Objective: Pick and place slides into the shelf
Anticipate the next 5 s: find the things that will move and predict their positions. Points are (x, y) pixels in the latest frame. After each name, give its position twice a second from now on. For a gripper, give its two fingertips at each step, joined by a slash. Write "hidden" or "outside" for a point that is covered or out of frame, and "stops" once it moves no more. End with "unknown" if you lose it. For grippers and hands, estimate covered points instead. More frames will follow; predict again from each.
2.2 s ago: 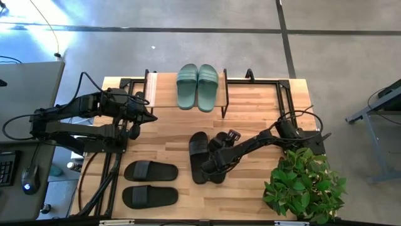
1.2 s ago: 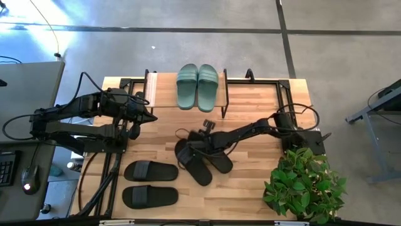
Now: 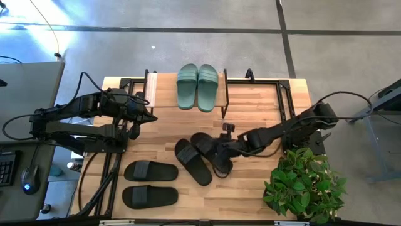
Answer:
black slide sandal: (212, 153) (212, 153) (211, 153) (207, 143) (204, 134) (207, 128) (210, 124) stops
robot's right gripper: (214, 147)/(214, 142) (215, 149)/(215, 143) (209, 149)/(208, 143) (205, 144)/(206, 143) (204, 124)/(204, 124) (208, 119)/(208, 119) (210, 116)/(210, 116) (211, 115)/(211, 115) (210, 118)/(211, 114) (211, 122)/(212, 118) (213, 127)/(214, 123)

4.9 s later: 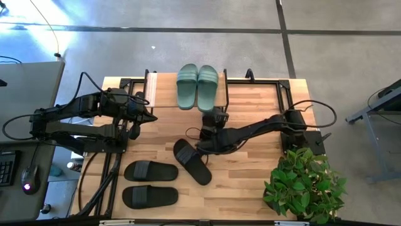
black slide sandal: (211, 122) (211, 122) (211, 122) (211, 122) (211, 118) (211, 110) (211, 105) stops
robot's right gripper: (212, 126)/(214, 121) (217, 138)/(218, 136) (213, 151)/(213, 151) (209, 152)/(209, 152) (209, 145)/(209, 145) (210, 132)/(210, 132) (212, 126)/(212, 126) (209, 133)/(209, 133) (221, 132)/(221, 132) (229, 132)/(229, 132) (232, 129)/(232, 129)

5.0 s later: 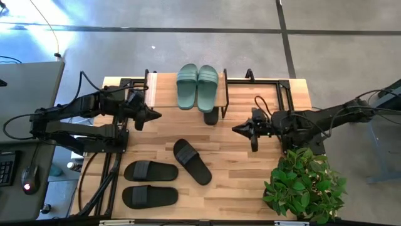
black slide sandal: (192, 162) (192, 162) (192, 162) (192, 162) (192, 162) (192, 162) (191, 159) (189, 156) (185, 147) (177, 138) (185, 129)
robot's left gripper: (162, 116)/(162, 116) (168, 121)/(168, 121) (162, 122)/(162, 122) (166, 134)/(166, 134) (178, 151)/(178, 155) (188, 156)/(191, 166) (188, 152)/(191, 161) (189, 147)/(189, 148) (184, 137)/(184, 137) (173, 128)/(173, 128) (185, 122)/(185, 122)
robot's right gripper: (232, 129)/(232, 129) (234, 124)/(234, 124) (236, 119)/(236, 119) (237, 118)/(237, 118) (238, 118)/(238, 118) (239, 117)/(239, 117) (240, 117)/(240, 117) (240, 116)/(240, 116) (241, 116)/(241, 116) (241, 115)/(241, 115) (243, 112)/(243, 112)

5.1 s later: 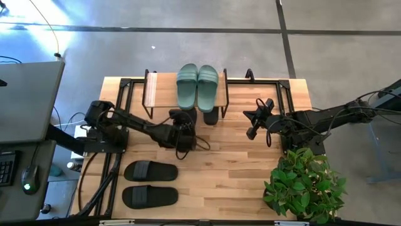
black slide sandal: (188, 127) (190, 123) (191, 119) (191, 120) (191, 121) (191, 122) (191, 123) (190, 123) (190, 121) (190, 115) (190, 110)
robot's left gripper: (186, 119)/(186, 119) (189, 111)/(189, 111) (191, 114)/(191, 116) (191, 112)/(192, 117) (192, 113)/(192, 118) (184, 121)/(185, 127) (169, 157)/(169, 158) (180, 155)/(180, 155) (187, 151)/(187, 151) (192, 139)/(192, 139) (196, 131)/(196, 131)
robot's right gripper: (243, 112)/(243, 112) (243, 112)/(243, 112) (244, 113)/(244, 113) (244, 113)/(244, 113) (244, 113)/(244, 113) (243, 117)/(243, 117) (244, 124)/(244, 124) (244, 126)/(244, 126) (245, 125)/(245, 125) stops

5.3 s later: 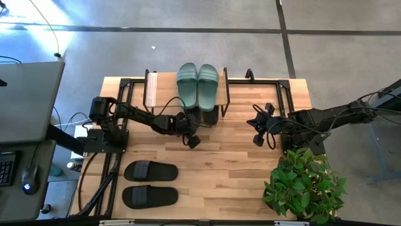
robot's left gripper: (196, 131)/(196, 131) (187, 131)/(187, 131) (182, 126)/(182, 126) (182, 122)/(182, 122) (191, 124)/(191, 124) (194, 123)/(194, 123) (195, 123)/(195, 123) (195, 130)/(195, 130) (184, 150)/(184, 150) (167, 145)/(167, 145) (156, 153)/(156, 153)

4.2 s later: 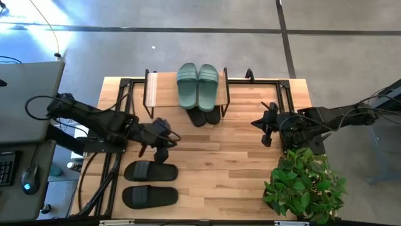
black slide sandal: (150, 171) (150, 171) (150, 171) (150, 171) (150, 171) (150, 171) (150, 171) (149, 171) (148, 171) (165, 159) (190, 151)
robot's left gripper: (178, 146)/(178, 146) (165, 149)/(165, 149) (152, 156)/(152, 156) (141, 162)/(141, 162) (141, 168)/(142, 169) (140, 166)/(147, 171) (144, 168)/(150, 172) (143, 161)/(148, 164) (143, 163)/(144, 164) (161, 157)/(161, 157) (185, 138)/(185, 138)
robot's right gripper: (251, 124)/(251, 124) (249, 122)/(249, 122) (246, 116)/(246, 116) (239, 110)/(239, 110) stops

